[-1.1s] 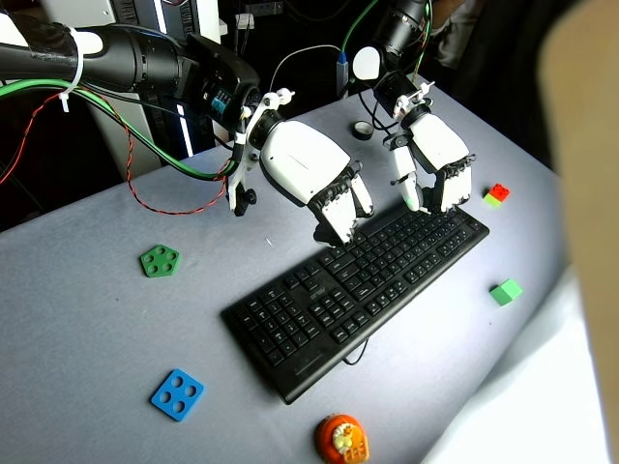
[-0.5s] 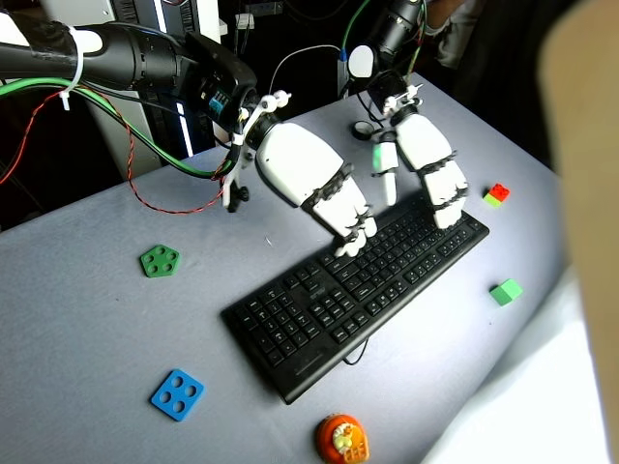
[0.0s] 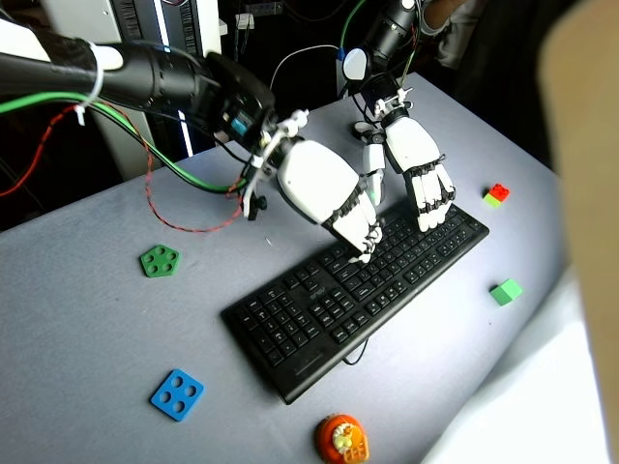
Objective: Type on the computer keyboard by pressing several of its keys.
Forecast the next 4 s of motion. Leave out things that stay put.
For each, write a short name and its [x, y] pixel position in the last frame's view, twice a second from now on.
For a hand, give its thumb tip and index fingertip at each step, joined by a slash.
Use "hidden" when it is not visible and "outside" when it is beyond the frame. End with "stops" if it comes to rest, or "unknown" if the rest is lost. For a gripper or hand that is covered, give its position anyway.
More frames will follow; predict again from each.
left white robot hand: [339, 218]/[378, 238] [348, 220]/[386, 237] [358, 223]/[395, 237] [364, 225]/[399, 239] [364, 225]/[399, 243] [358, 230]/[394, 251] [342, 240]/[381, 265] [324, 234]/[369, 256] [320, 230]/[368, 249]
right white robot hand: [375, 202]/[424, 229] [377, 201]/[422, 229] [380, 199]/[420, 230] [381, 199]/[420, 231] [386, 202]/[428, 232] [391, 207]/[435, 234] [386, 210]/[436, 235] [390, 216]/[445, 236] [398, 218]/[453, 235]

